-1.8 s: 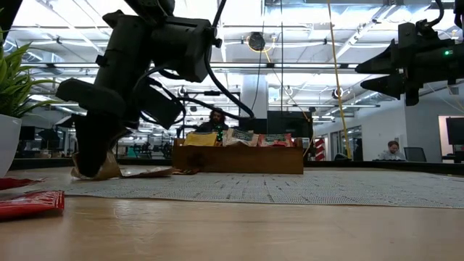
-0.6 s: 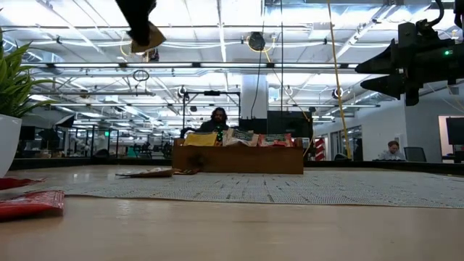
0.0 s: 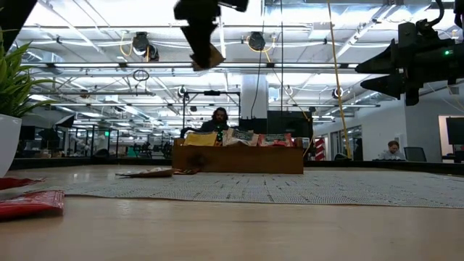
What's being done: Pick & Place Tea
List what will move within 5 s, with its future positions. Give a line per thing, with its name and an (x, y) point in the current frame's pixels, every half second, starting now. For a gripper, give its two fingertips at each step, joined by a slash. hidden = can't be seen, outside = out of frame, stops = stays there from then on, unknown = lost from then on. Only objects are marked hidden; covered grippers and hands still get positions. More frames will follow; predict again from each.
brown tea packet: (207, 57) (231, 94) (232, 118) (234, 136) (239, 137) (241, 137) (243, 135) (242, 135) (248, 137) stops
robot's left gripper: (205, 70)/(205, 70) (229, 105)/(229, 106) (237, 129)/(237, 130) (234, 146)/(234, 146) (239, 146)/(239, 146) (238, 142)/(236, 150) (239, 129)/(237, 136) (236, 129)/(234, 135) (244, 140)/(243, 146) (231, 139)/(228, 145) (222, 128)/(219, 134)

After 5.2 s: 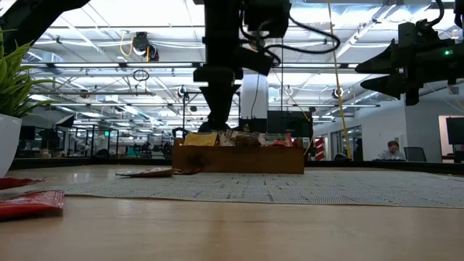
robot's left gripper: (225, 125)/(221, 129) (231, 120)/(231, 120) (263, 117)/(263, 117) (260, 136)/(260, 136) (244, 152)/(244, 152) (252, 143)/(251, 144) (251, 103)/(251, 104) (219, 59)/(220, 58) (185, 36)/(187, 34) (186, 36)/(185, 34) (186, 30)/(182, 27)

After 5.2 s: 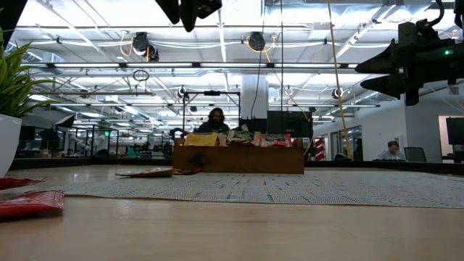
brown tea packet: (147, 173) (147, 173) (147, 173) (147, 173) (148, 172) (152, 168) (156, 163) (157, 135) (151, 69) (142, 9) (160, 42)
robot's left gripper: (191, 34)/(177, 27) (185, 62)/(158, 52) (179, 116)/(150, 112) (187, 139)/(158, 140) (179, 165)/(150, 166) (174, 181)/(145, 182) (161, 181)/(155, 181) (160, 142)/(157, 142) (160, 71)/(158, 70) (158, 19)/(155, 18) (172, 51)/(171, 51)

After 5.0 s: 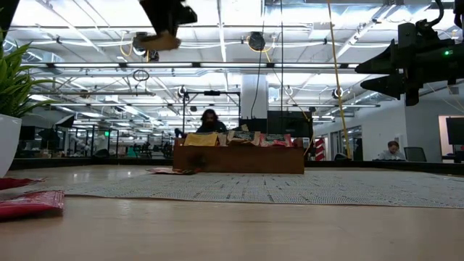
brown tea packet: (160, 42) (198, 49) (214, 84) (236, 104) (241, 132) (240, 138) stops
robot's left gripper: (172, 51)/(171, 51) (203, 57)/(203, 56) (214, 90)/(214, 90) (243, 106)/(244, 107) (244, 138)/(244, 138) (241, 139)/(243, 142) (244, 117)/(247, 120) (227, 81)/(229, 78) (221, 37)/(226, 19) outside outside

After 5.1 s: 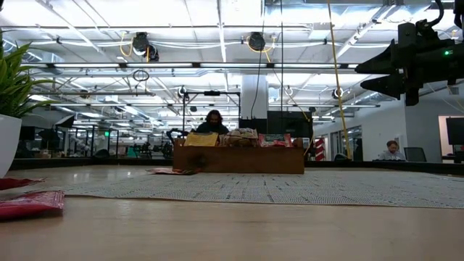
red tea packet: (13, 183) (13, 183) (13, 183) (13, 183) (13, 183) (11, 187) (10, 186) (11, 188) (11, 190) (16, 188) (37, 127)
red tea packet: (26, 204) (26, 204) (26, 204) (26, 204) (26, 204) (28, 203) (31, 203) (32, 202) (32, 202) (39, 202) (60, 206)

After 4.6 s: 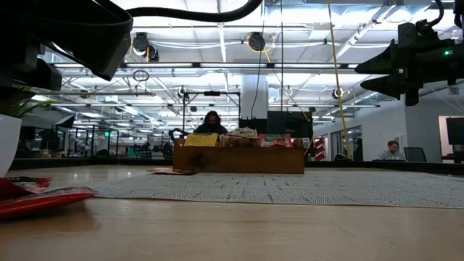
red tea packet: (17, 187) (36, 101) (33, 22) hidden hidden hidden (183, 22) hidden hidden hidden hidden
red tea packet: (41, 202) (60, 206) stops
robot's left gripper: outside outside outside outside outside outside (218, 25)/(218, 25) outside outside outside outside
robot's right gripper: (356, 73)/(361, 85) (356, 73)/(361, 85) (356, 73)/(361, 85) (356, 73)/(361, 85) (356, 73)/(361, 85) (356, 73)/(361, 85) (358, 42)/(358, 58) outside/(341, 15) outside outside outside

